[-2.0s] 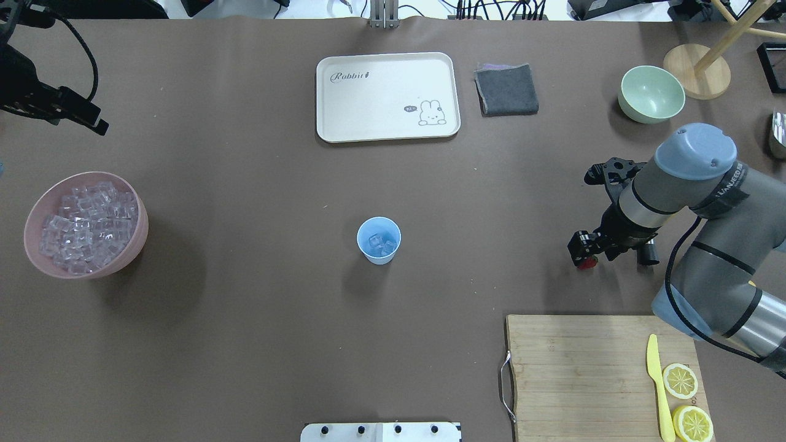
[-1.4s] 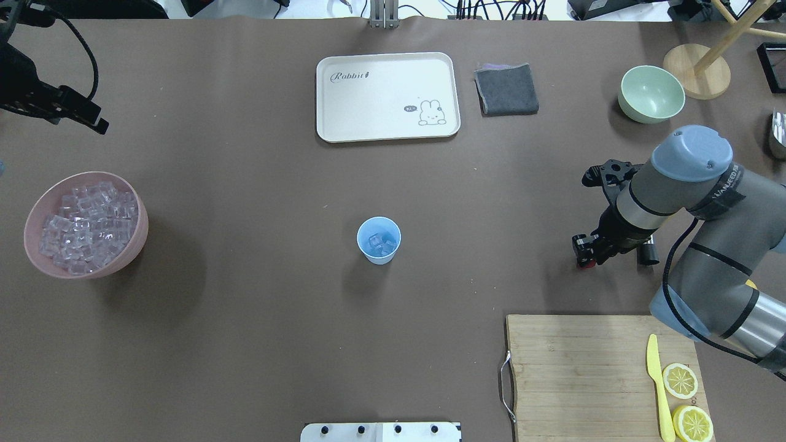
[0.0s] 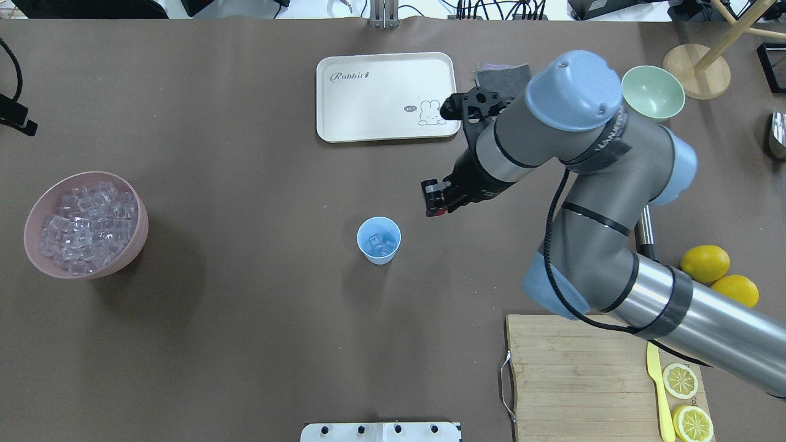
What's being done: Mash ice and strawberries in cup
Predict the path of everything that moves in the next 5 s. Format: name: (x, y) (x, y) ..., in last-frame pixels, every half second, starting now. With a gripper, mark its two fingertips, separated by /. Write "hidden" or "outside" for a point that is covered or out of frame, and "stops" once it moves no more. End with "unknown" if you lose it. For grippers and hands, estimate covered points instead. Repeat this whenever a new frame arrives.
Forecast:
red strawberry: (437, 210) (407, 221) (377, 233) (373, 247) stops
steel muddler with black tip: (643, 216) (643, 216) (643, 216) (643, 216) (643, 216) (643, 216) (643, 216) (643, 216) (643, 216) (643, 216) (627, 190)
robot's left gripper: outside/(33, 130) outside/(14, 138) outside/(13, 138) outside/(12, 138) outside/(3, 133) outside outside outside outside stops
robot's right gripper: (431, 211)/(447, 209) (376, 220)/(393, 216) (366, 231)/(382, 228) (357, 237)/(390, 230) (392, 206)/(439, 200) (497, 164)/(542, 163) (585, 153)/(629, 151) (613, 171)/(654, 170) (624, 184)/(648, 184) (628, 190)/(643, 190) (613, 168)/(626, 169)

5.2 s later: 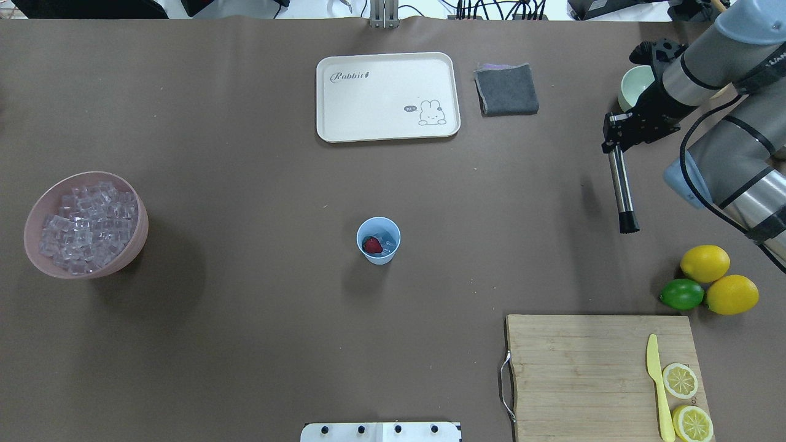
steel muddler with black tip: (620, 180) (546, 165) (422, 187) (397, 187) (372, 187) (365, 190) (373, 198) (376, 208) (370, 205) (368, 188) (376, 194)
robot's right gripper: (603, 152)/(616, 153) (530, 122)/(543, 121) (402, 149)/(417, 146) (352, 144)/(368, 138) (345, 150)/(359, 142) (347, 161)/(361, 153) (356, 168)/(369, 160) (359, 183)/(372, 175) (354, 181)/(367, 173) (351, 157)/(365, 148) (358, 166)/(371, 158)

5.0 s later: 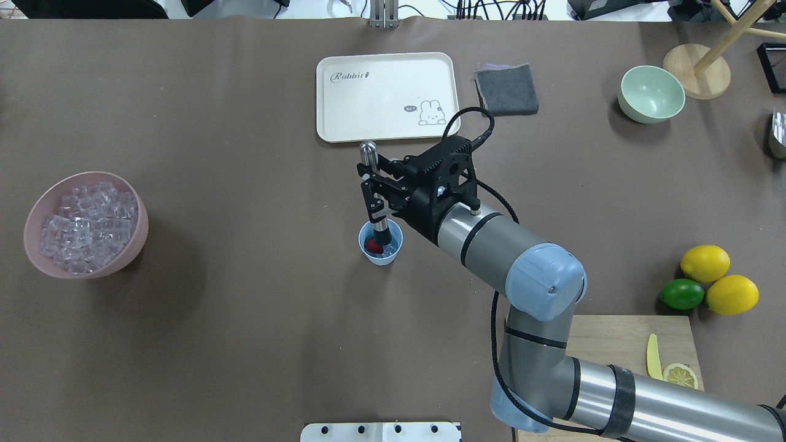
steel muddler with black tip: (376, 194) (377, 203) (377, 200) (378, 163) (428, 132) (509, 143) (585, 168) (616, 196) (627, 212) (633, 212) (634, 212)
robot's right gripper: (358, 166)/(371, 158) (359, 176)/(373, 168) (359, 177)/(372, 169) (361, 133)/(375, 125) (409, 96)/(424, 91) (498, 104)/(511, 102) (574, 133)/(586, 133) (603, 171)/(615, 171) (605, 187)/(616, 187) (604, 186)/(622, 186) (609, 162)/(647, 163)

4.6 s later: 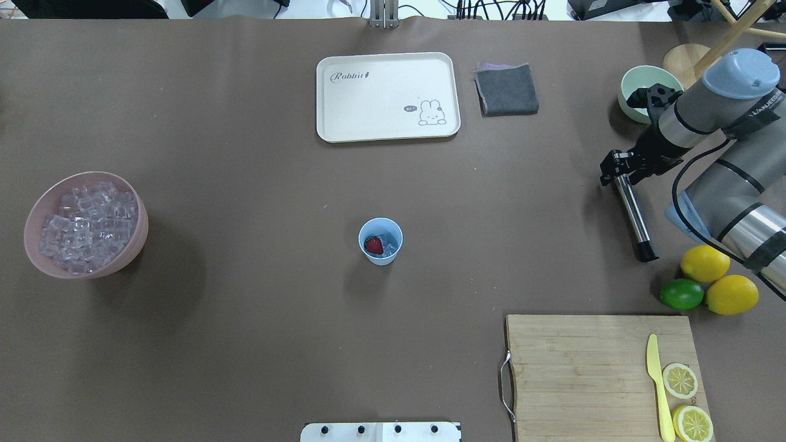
robot's right gripper: (602, 184)/(626, 183) (615, 153)/(653, 156) (659, 122)/(699, 123) (737, 106)/(780, 104) outside outside outside stops

